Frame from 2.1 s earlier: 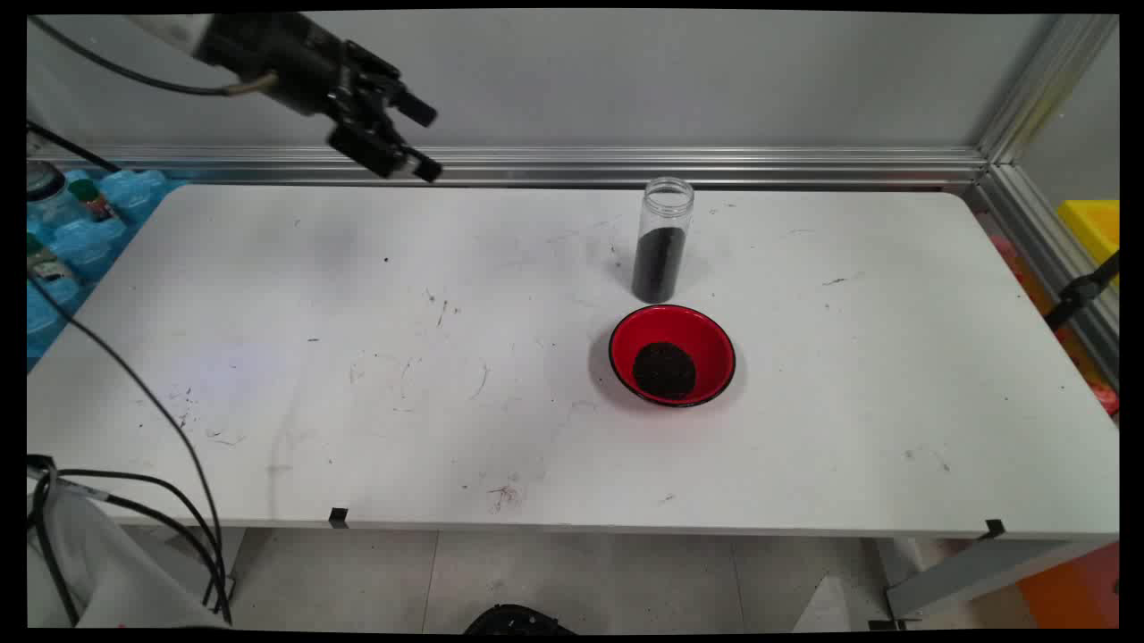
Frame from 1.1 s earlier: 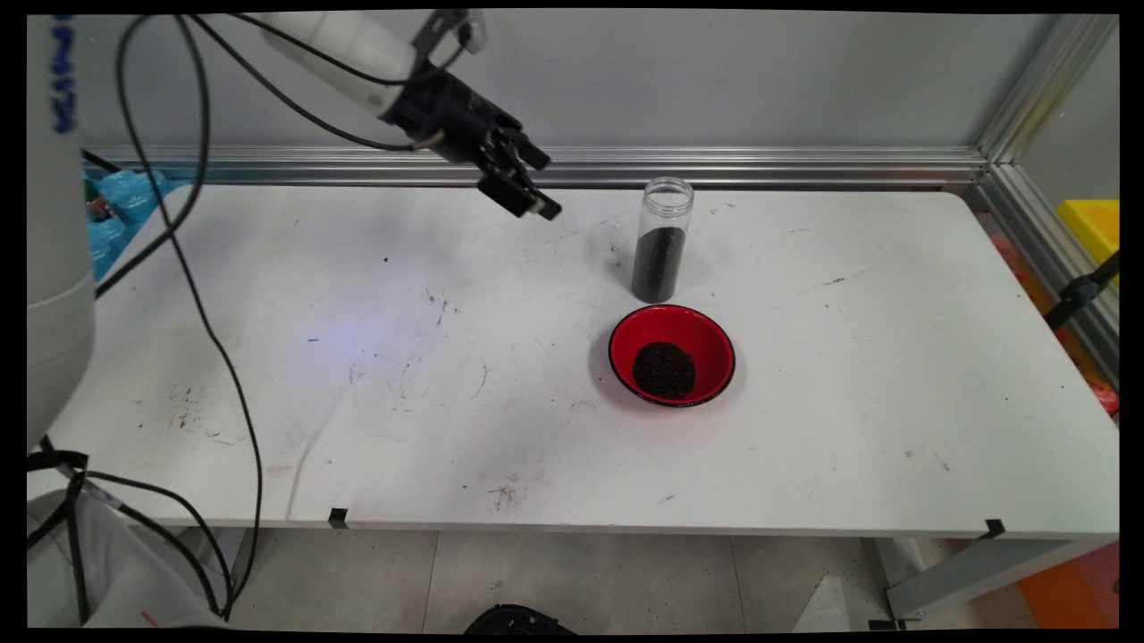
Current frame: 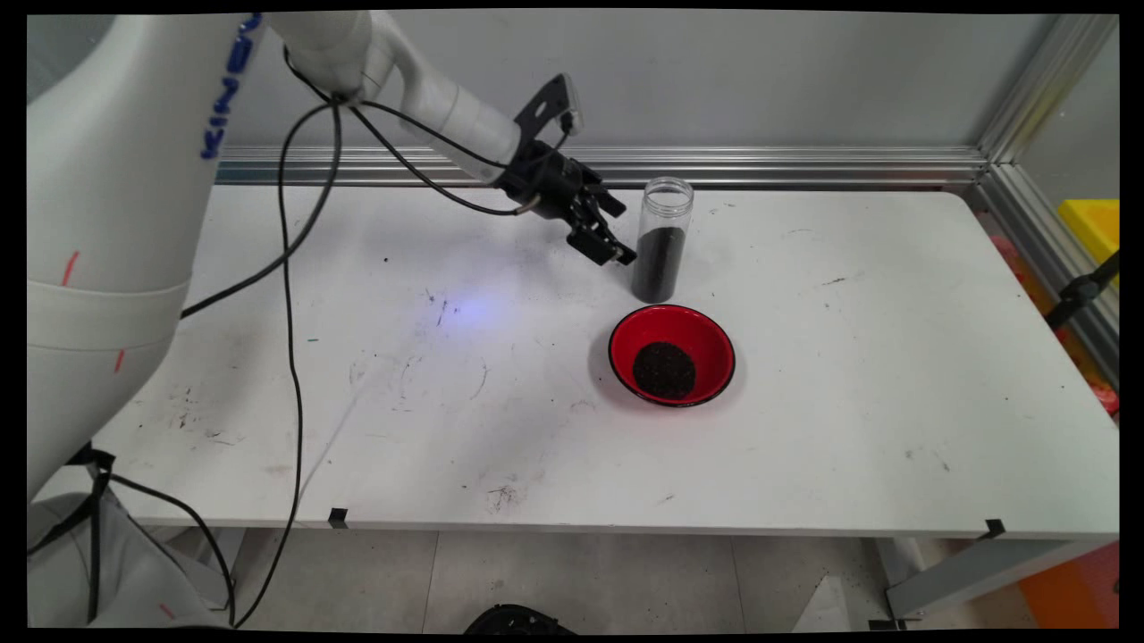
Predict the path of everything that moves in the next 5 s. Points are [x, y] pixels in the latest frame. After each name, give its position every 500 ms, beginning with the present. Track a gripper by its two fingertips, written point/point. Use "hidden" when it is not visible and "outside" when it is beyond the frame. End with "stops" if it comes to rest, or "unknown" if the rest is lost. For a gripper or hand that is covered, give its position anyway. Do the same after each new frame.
clear jar with dark granules: [661, 241] [661, 241] [661, 241] [663, 240] [664, 238] [663, 231] [656, 210] [649, 189] [642, 182] [633, 196] [640, 211]
black two-finger gripper: [633, 259]/[624, 211] [654, 266]/[645, 220] [670, 275]/[663, 229] [673, 272]/[667, 232] [676, 270]/[670, 235] [674, 262]/[670, 230] [665, 244]/[665, 209] [656, 225]/[659, 188] [647, 220]/[655, 177] [638, 235]/[655, 183] [643, 245]/[661, 193]

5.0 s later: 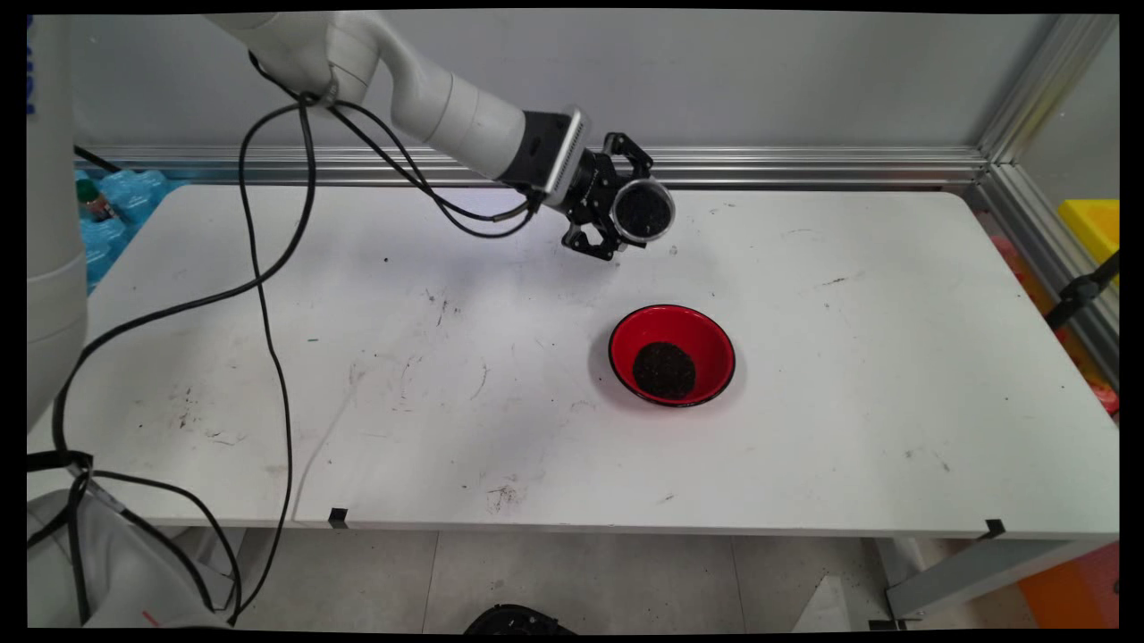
clear jar with dark granules: [640, 211] [645, 230] [648, 244] [653, 253] [660, 258] [666, 253] [669, 243] [670, 240] stops
black two-finger gripper: [643, 245]/[661, 193] [645, 256]/[670, 210] [646, 261]/[675, 221] [652, 265]/[683, 228] [660, 267]/[692, 235] [666, 259]/[697, 227] [672, 248]/[703, 218] [675, 244]/[705, 215] [678, 242]/[708, 215] [682, 240]/[712, 216] [686, 237]/[715, 216]

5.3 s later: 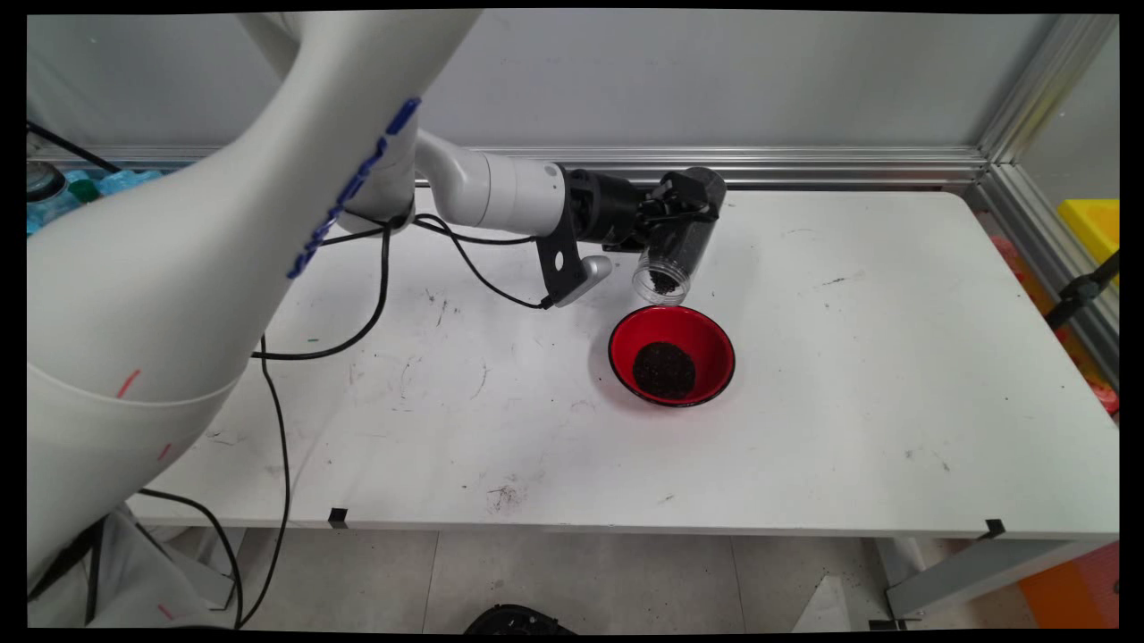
clear jar with dark granules: [679, 236] [682, 230] [684, 228] [685, 225] [685, 222] [687, 220] stops
black two-finger gripper: [688, 236]/[717, 216] [692, 229]/[721, 212] [695, 225]/[723, 209] [696, 221]/[725, 207] [697, 217]/[725, 206] [700, 214]/[728, 205] stops

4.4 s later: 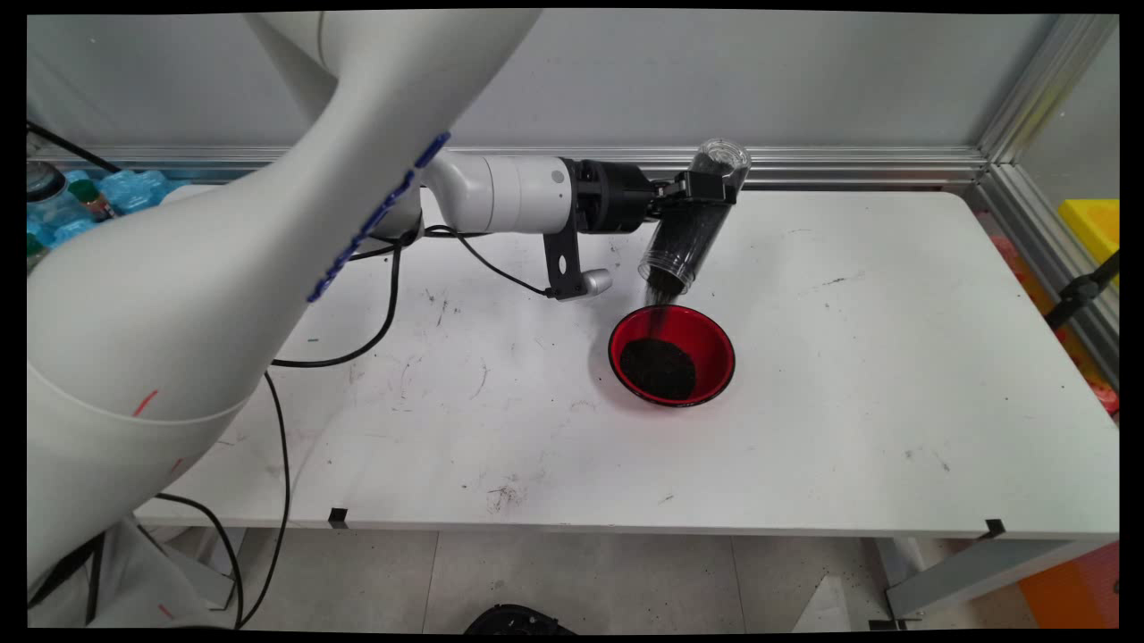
clear jar with dark granules: [695, 216] [695, 218] [695, 220] [688, 220] [683, 218] [678, 208] [673, 194] [695, 133] [716, 71] [692, 98] [673, 121]
black two-finger gripper: [708, 209]/[737, 202] [708, 213]/[736, 201] [708, 216]/[735, 200] [700, 220]/[729, 194] [692, 225]/[720, 189] [685, 223]/[712, 180] [679, 218]/[705, 168] [713, 168]/[721, 104] [748, 119]/[736, 44] [716, 150]/[712, 84] [690, 171]/[688, 113]

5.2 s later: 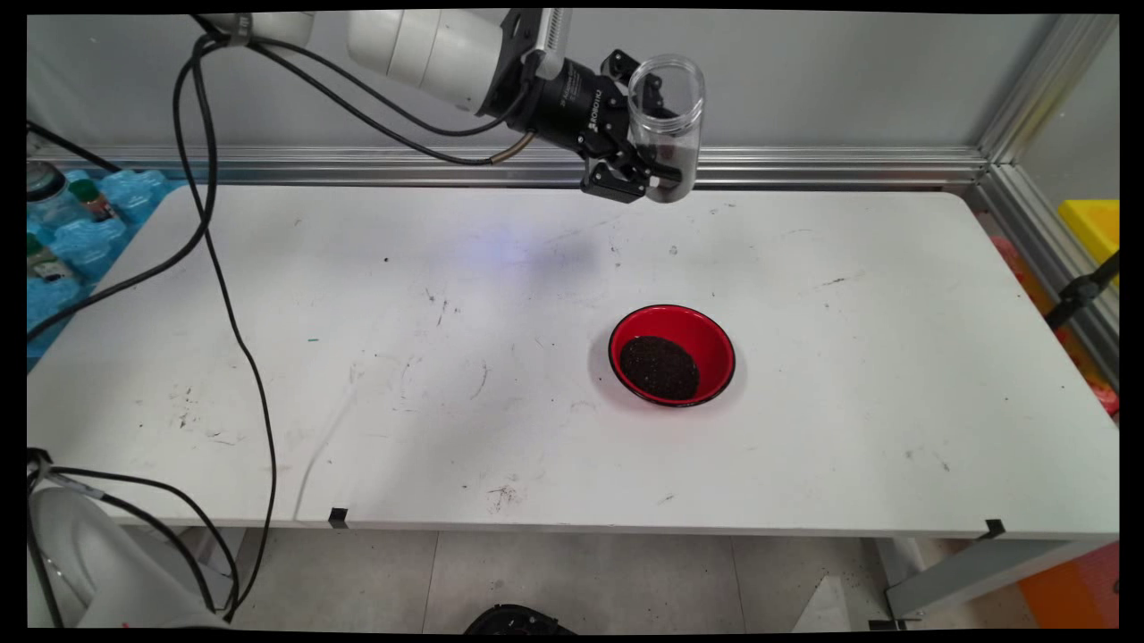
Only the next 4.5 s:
clear jar with dark granules: [667, 127] [658, 133] [658, 138] [664, 174] [668, 203] [671, 229] [671, 238] stops
black two-finger gripper: [681, 177]/[677, 121] [670, 177]/[668, 136] [667, 182]/[665, 143] [671, 213]/[670, 179] [675, 239]/[674, 207] [679, 262]/[676, 232] [680, 272]/[677, 241] [669, 270]/[673, 241] stops

